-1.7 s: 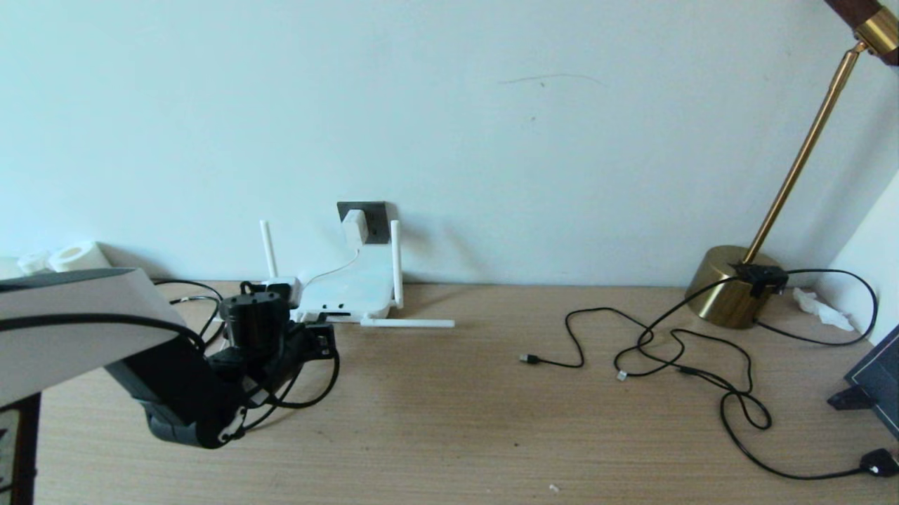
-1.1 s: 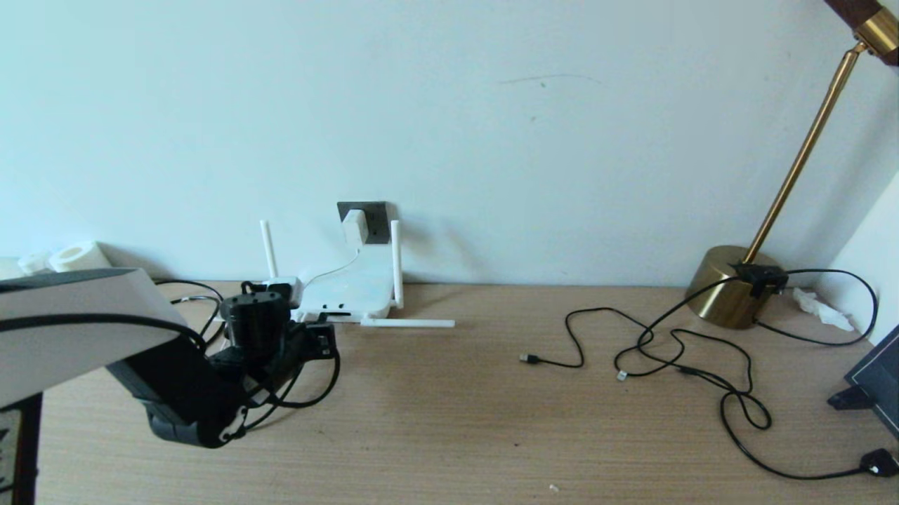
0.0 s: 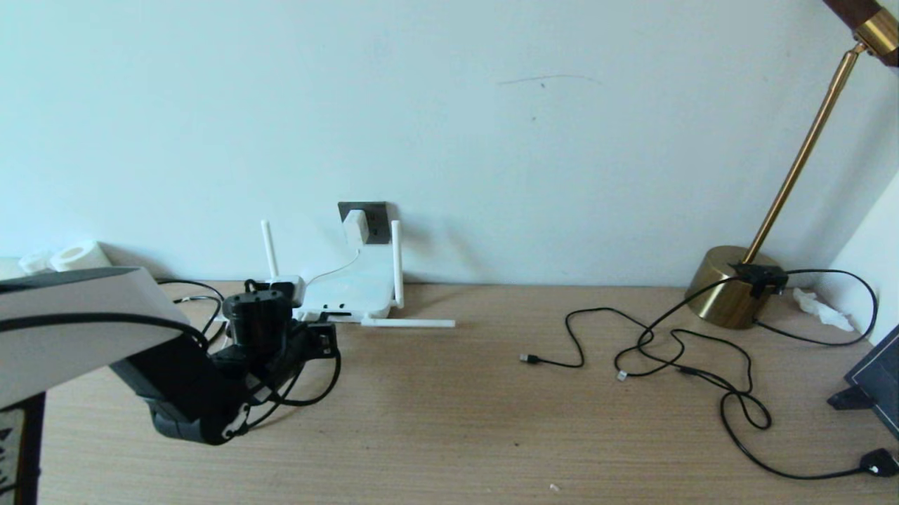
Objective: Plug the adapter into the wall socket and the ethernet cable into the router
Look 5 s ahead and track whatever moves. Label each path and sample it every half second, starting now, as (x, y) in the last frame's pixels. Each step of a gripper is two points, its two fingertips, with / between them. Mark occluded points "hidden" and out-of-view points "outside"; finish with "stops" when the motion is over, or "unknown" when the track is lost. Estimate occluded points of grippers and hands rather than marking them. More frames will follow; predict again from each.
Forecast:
black robot gripper: (317, 317)/(327, 317) (319, 317)/(328, 317) (318, 316)/(328, 316) (317, 314)/(327, 314) (317, 314)/(327, 314) (313, 318)/(329, 318) (299, 320)/(339, 320) (296, 324)/(342, 324) (276, 317)/(325, 317) (151, 288)/(216, 281) outside

